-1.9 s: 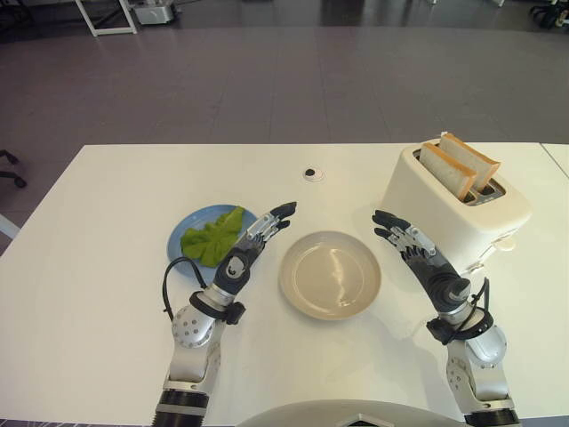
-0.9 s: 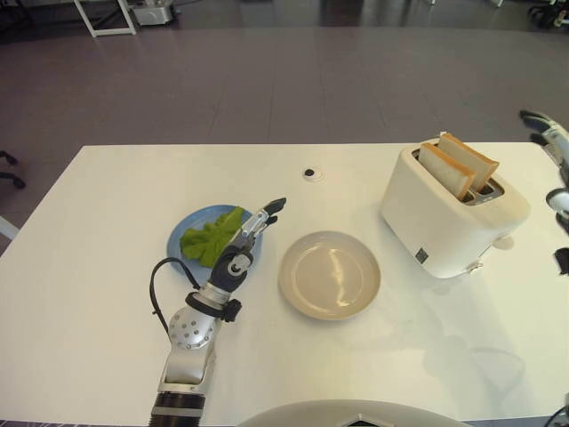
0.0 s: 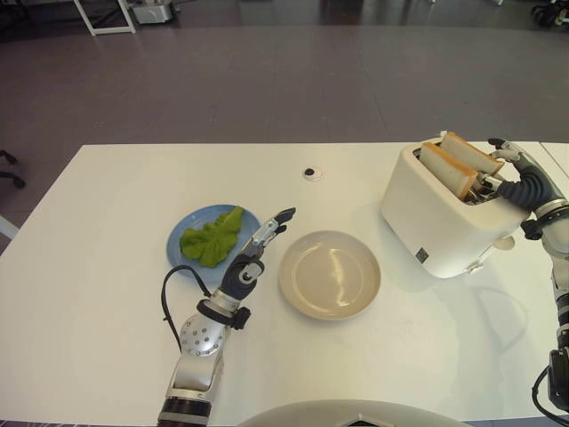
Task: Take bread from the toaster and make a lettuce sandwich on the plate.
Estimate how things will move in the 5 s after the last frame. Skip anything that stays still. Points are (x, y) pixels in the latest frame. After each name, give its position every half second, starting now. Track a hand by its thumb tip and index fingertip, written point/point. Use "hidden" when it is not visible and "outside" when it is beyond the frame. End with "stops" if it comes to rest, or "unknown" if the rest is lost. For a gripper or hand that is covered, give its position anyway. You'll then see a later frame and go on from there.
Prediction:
white bread slice: (466, 170) (482, 144) (393, 214) (341, 259) (330, 271) stops
left robot hand: (257, 270)/(295, 209) (257, 270)/(295, 208) (253, 267)/(289, 204) (250, 265)/(286, 202) (240, 262)/(264, 207) (225, 258)/(227, 217) (216, 255)/(209, 230) (206, 227)/(207, 211) (225, 235)/(224, 211) (230, 252)/(220, 220) (222, 250)/(211, 221)
right robot hand: (479, 176)/(492, 155) (501, 152)/(519, 128) (413, 205)/(425, 178) (355, 238)/(361, 215) (361, 239)/(344, 217) (394, 229)/(345, 201) (414, 222)/(346, 191) (420, 222)/(348, 187) (429, 217)/(354, 182) (433, 214)/(358, 180) (434, 215)/(359, 180)

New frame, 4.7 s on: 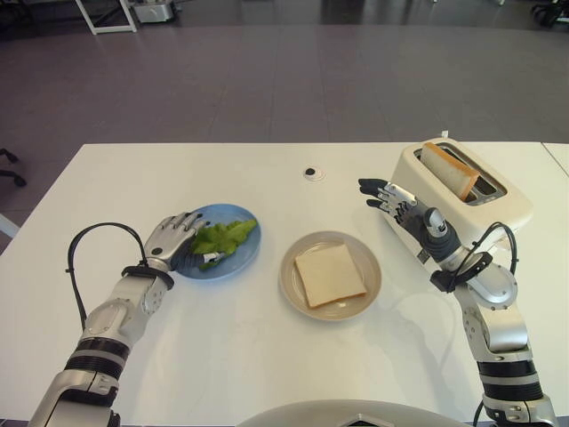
green lettuce leaf: (218, 241) (216, 245) (215, 249) (213, 244) (211, 239) (262, 236) (336, 258) (328, 263) (321, 262) stops
blue plate: (213, 242) (212, 245) (211, 247) (208, 251) (206, 254) stops
left robot hand: (223, 254)/(209, 222) (220, 247)/(212, 220) (218, 239)/(214, 218) (219, 241)/(217, 222) (220, 243)/(220, 225) (271, 242)/(276, 225) (341, 274)/(349, 256) (339, 293)/(345, 267) (339, 306)/(342, 251) (309, 273)/(319, 218) (302, 267)/(313, 213)
right robot hand: (433, 214)/(358, 181) (435, 216)/(360, 180) (437, 217)/(361, 180) (437, 217)/(361, 179) (437, 217)/(362, 179) (437, 216)/(362, 178) (435, 214)/(362, 176) (435, 213)/(362, 175) (439, 208)/(378, 167) (455, 182)/(462, 129) (445, 190)/(462, 156)

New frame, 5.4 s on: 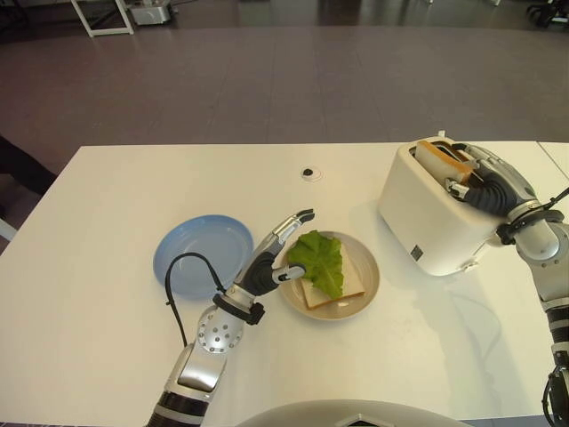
white bread slice: (330, 276) (330, 276) (330, 276) (330, 276) (330, 276) (330, 276) (325, 279) (321, 282) (317, 279) (316, 279) (317, 220)
white bread slice: (440, 177) (471, 105) (345, 236) (331, 270) (333, 260) (332, 262) (335, 268) (333, 274) (330, 270) (330, 270) (326, 213)
green lettuce leaf: (319, 262) (319, 262) (319, 262) (319, 262) (319, 264) (319, 265) (317, 268) (316, 270) (313, 268) (313, 268) (313, 213)
beige plate: (330, 275) (330, 275) (330, 275) (330, 275) (330, 275) (330, 276) (329, 279) (327, 280) (324, 278) (323, 278) (319, 219)
left robot hand: (304, 270)/(314, 214) (297, 270)/(306, 216) (281, 261)/(284, 201) (301, 282)/(302, 213) (326, 335)/(333, 265) (328, 338)/(334, 270) (331, 344)/(339, 280) (329, 346)/(336, 286) (332, 329)/(349, 246) (269, 379)/(276, 366) (302, 270)/(305, 261)
right robot hand: (446, 184)/(462, 163) (515, 96)/(541, 84) (370, 211)/(386, 199) (343, 247)/(356, 234) (346, 236)/(349, 223) (342, 240)/(345, 225) (342, 246)/(347, 230) (366, 189)/(349, 174) (412, 264)/(350, 211) (372, 383)/(357, 369) (348, 270)/(344, 258)

